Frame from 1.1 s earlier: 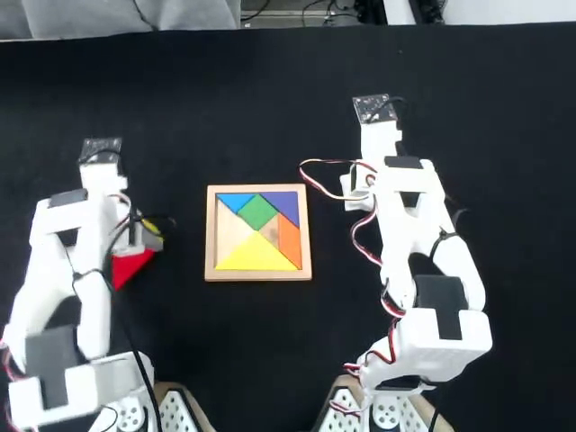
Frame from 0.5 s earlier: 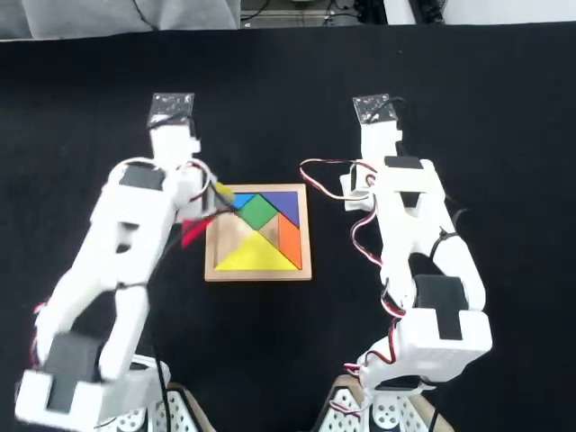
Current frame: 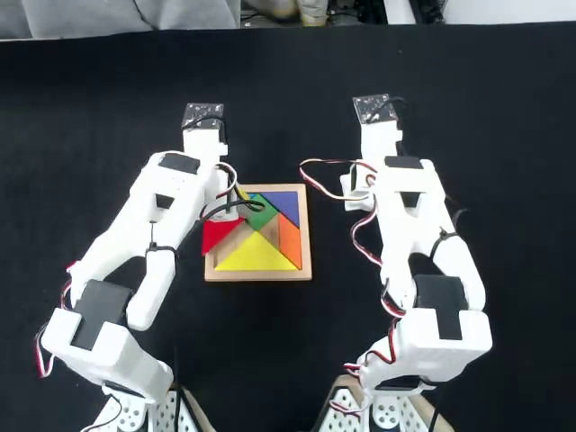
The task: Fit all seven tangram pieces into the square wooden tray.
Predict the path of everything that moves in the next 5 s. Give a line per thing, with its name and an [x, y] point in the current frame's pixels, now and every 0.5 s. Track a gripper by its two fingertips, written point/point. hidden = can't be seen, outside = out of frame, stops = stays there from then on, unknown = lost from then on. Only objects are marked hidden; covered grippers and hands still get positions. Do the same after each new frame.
large red triangle: [218, 219] [228, 229] stops
left gripper: [203, 211]/[233, 208] [214, 220]/[242, 217] [214, 219]/[243, 213] [197, 219]/[236, 214] [204, 216]/[243, 214] [177, 206]/[225, 200] [150, 195]/[208, 185] [121, 192]/[189, 179] [89, 216]/[169, 204] [72, 237]/[156, 226] [109, 251]/[174, 242]
right gripper: [374, 207]/[389, 205] [374, 207]/[389, 205] [374, 207]/[389, 205] [374, 207]/[389, 205] [374, 207]/[389, 205] [374, 207]/[389, 205] [374, 207]/[389, 205] [379, 208]/[394, 206] [404, 210]/[419, 207] [414, 210]/[430, 206] [377, 213]/[390, 210]

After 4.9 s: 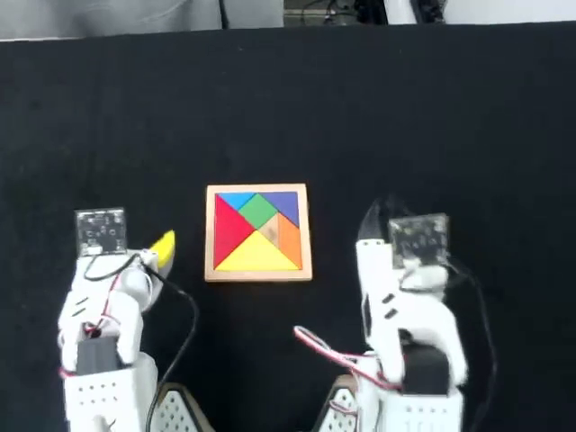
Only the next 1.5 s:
left gripper: [106, 241]/[173, 231] [121, 290]/[177, 285] stops
right gripper: [378, 199]/[392, 196] [373, 268]/[385, 266] stops

